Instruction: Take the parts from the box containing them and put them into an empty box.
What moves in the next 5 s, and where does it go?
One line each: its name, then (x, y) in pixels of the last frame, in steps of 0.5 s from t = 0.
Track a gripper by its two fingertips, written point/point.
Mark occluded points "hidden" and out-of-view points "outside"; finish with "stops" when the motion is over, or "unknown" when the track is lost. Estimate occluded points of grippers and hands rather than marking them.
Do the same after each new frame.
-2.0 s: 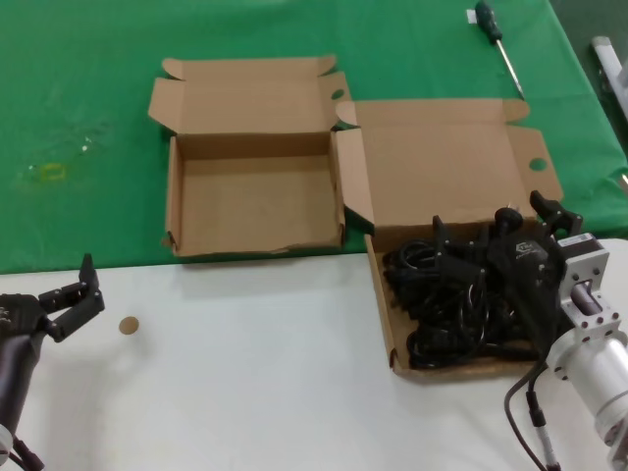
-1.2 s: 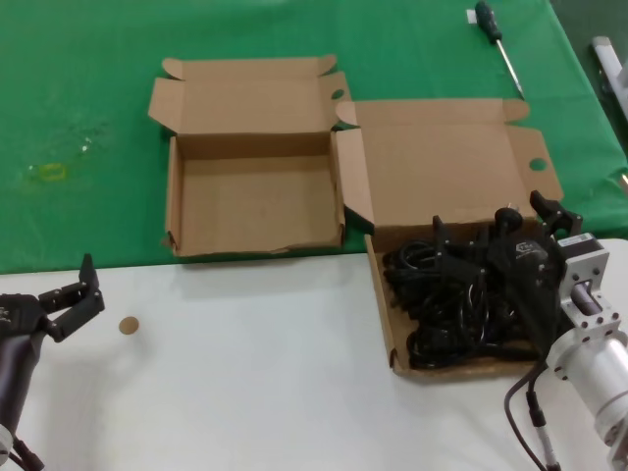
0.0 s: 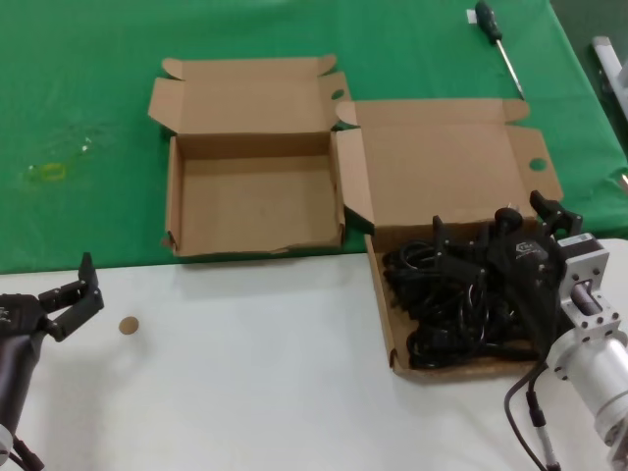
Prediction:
bundled black power cord: (476, 277) (476, 277) (476, 277) (476, 277) (476, 277) (476, 277) (476, 277) (476, 277) (470, 277) (461, 265) (451, 250)
robot's left gripper: outside/(89, 256) outside/(80, 251) (6, 250)/(66, 246) (24, 245)/(51, 244) (33, 244)/(42, 243) stops
robot's right gripper: (441, 223)/(534, 199) (443, 224)/(536, 199) (456, 194)/(544, 145) (440, 233)/(482, 134) (460, 285)/(449, 183) (489, 301)/(453, 213) (501, 294)/(459, 215) (490, 294)/(452, 222) (480, 289)/(454, 240) (471, 284)/(459, 260) (460, 257)/(456, 249)

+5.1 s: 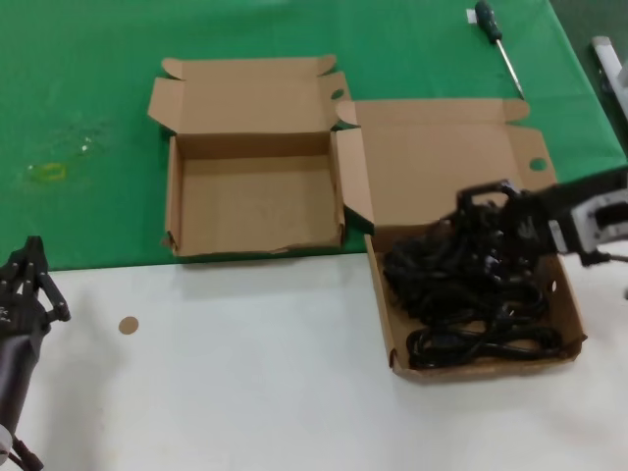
bundled black power cord: (449, 247) (367, 212) (289, 196) (246, 186) (235, 180) (231, 181) (232, 189) (237, 192) stops
robot's left gripper: (34, 244)/(42, 243) (34, 244)/(42, 243) (34, 244)/(42, 243) (34, 244)/(42, 243) (34, 244)/(42, 243) (34, 244)/(42, 243) (34, 244)/(42, 243) (34, 244)/(42, 243) (33, 244)/(42, 243) (26, 245)/(49, 243) (5, 250)/(67, 246)
robot's right gripper: (448, 248)/(446, 240) (372, 219)/(371, 212) (292, 206)/(291, 199) (253, 191)/(252, 184) (239, 179)/(238, 172) (244, 180)/(241, 162) (252, 189)/(246, 145) (264, 200)/(255, 120) (270, 204)/(262, 110) (274, 209)/(289, 115) (294, 212)/(335, 127)

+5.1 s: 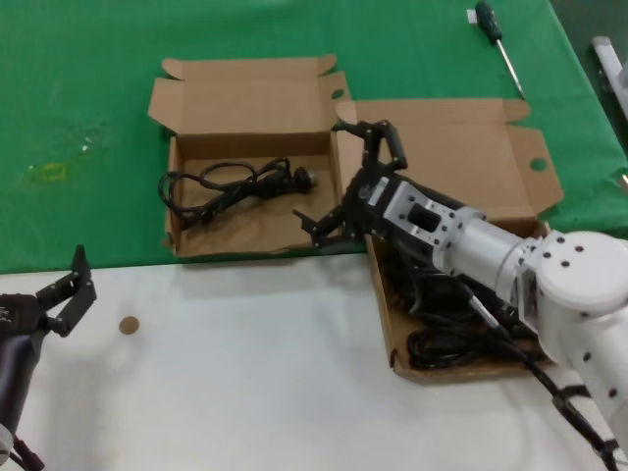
robot's left gripper: outside/(71, 247) outside/(84, 253) outside/(89, 256) stops
robot's right gripper: (300, 213)/(346, 130) (339, 215)/(407, 149) (392, 219)/(476, 175) (441, 224)/(534, 199) stops

